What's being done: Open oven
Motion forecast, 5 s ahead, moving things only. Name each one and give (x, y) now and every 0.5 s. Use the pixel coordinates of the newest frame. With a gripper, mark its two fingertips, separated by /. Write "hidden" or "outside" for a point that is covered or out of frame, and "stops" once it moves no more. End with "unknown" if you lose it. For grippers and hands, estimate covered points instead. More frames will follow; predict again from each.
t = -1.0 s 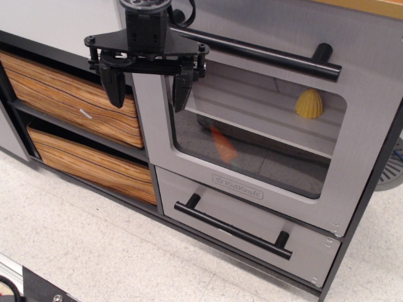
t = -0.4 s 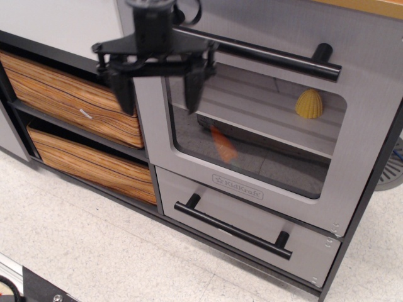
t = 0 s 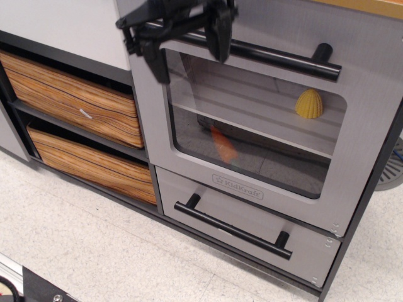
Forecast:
gray oven door with window and black handle: (253, 104) (253, 104) (253, 104) (244, 107) (237, 109) (237, 109) (237, 109) (237, 109) (237, 109) (237, 109) (229, 118)
black robot gripper: (166, 84)/(222, 62) (187, 65)/(233, 33) (193, 79)/(236, 43) (180, 98)/(226, 58) (167, 89)/(218, 56) (130, 96)/(187, 67) (69, 149)/(128, 136) (34, 126)/(90, 113) (13, 101)/(66, 87) (42, 77)/(88, 49) (47, 98)/(97, 68)

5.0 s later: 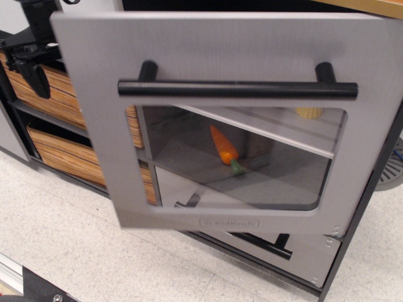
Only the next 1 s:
gray oven door with window and black handle: (229, 118) (221, 157) (230, 206)
black robot gripper: (47, 98)/(97, 68) (32, 148)/(95, 119) (128, 180)/(195, 159)

